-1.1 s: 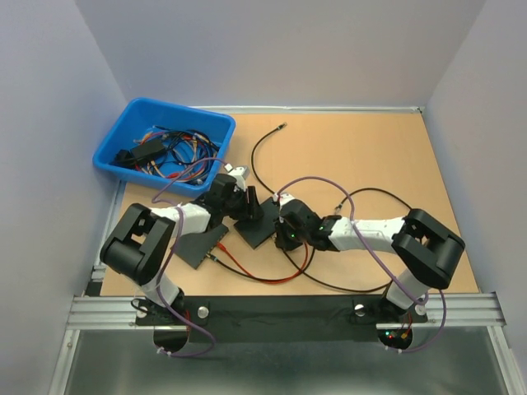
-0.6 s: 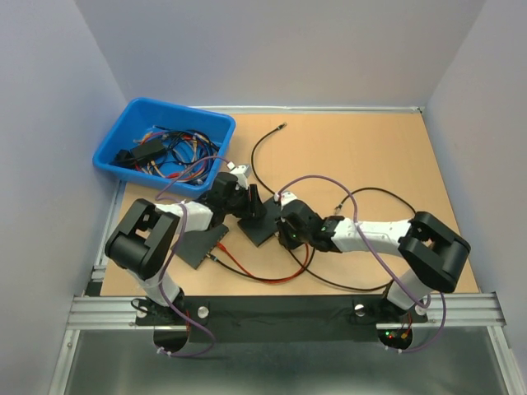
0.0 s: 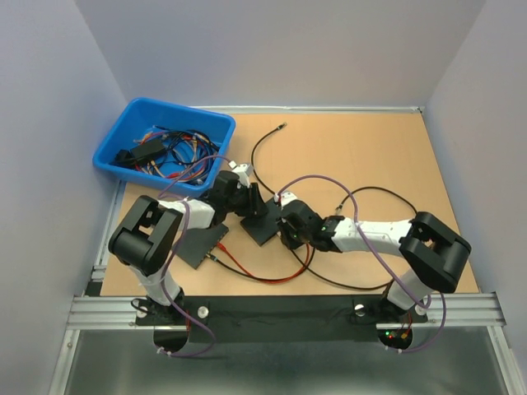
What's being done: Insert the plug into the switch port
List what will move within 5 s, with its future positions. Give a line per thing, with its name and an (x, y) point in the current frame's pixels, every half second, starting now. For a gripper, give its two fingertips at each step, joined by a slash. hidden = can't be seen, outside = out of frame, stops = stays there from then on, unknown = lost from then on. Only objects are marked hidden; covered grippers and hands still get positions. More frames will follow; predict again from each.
black network switch: (264, 220) (266, 218) (267, 216) (266, 213) (264, 210) (262, 207) (259, 205) (257, 205) (256, 206) (257, 201) (264, 187)
black ethernet cable: (359, 240) (358, 237) (358, 235) (358, 232) (357, 229) (355, 224) (354, 218) (353, 215) (351, 212) stops
black ethernet cable: (273, 216) (275, 215) (276, 214) (276, 214) (277, 213) (276, 213) (276, 213) (276, 213) (275, 213) (277, 213) (284, 212)
robot's left gripper: (259, 210)/(268, 210) (261, 207)/(270, 207) (262, 205)/(271, 205) (262, 202)/(271, 202) (261, 199)/(269, 199) (256, 197)/(265, 197) (253, 197)/(262, 196) (251, 196)/(261, 195) (245, 198)/(258, 197) (248, 187)/(262, 186) (249, 171)/(264, 170)
robot's right gripper: (283, 239)/(285, 238) (285, 234)/(287, 233) (285, 231)/(287, 230) (283, 228)/(285, 227) (282, 224)/(283, 223) (279, 221)/(281, 220) (276, 220)/(278, 219) (276, 220)/(277, 219) (273, 220)/(275, 219) (275, 221)/(277, 220) (271, 203)/(273, 203)

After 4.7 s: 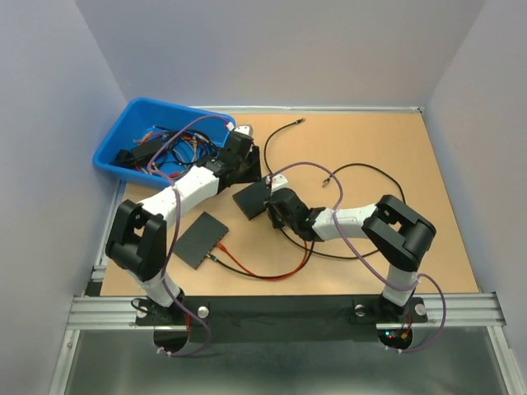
black network switch: (258, 197) (270, 178) (281, 160) stops
black ethernet cable: (347, 214) (350, 209) (353, 205) stops
black ethernet cable: (278, 213) (290, 211) (301, 210) stops
robot's left gripper: (247, 176)/(261, 176) (240, 180)/(255, 179) (221, 189)/(236, 187) (208, 186)/(224, 183) (188, 185)/(204, 181) (167, 203)/(182, 198) (151, 199)/(165, 191) (153, 192)/(167, 186) (154, 193)/(179, 186) stops
robot's right gripper: (271, 213)/(273, 212) (280, 187)/(282, 187) (284, 174)/(294, 173) (280, 172)/(300, 170) (288, 160)/(312, 156) (311, 185)/(335, 182) (312, 189)/(336, 186) (313, 194)/(338, 192) (305, 202)/(328, 199) (303, 222)/(323, 221) (304, 224)/(324, 224)

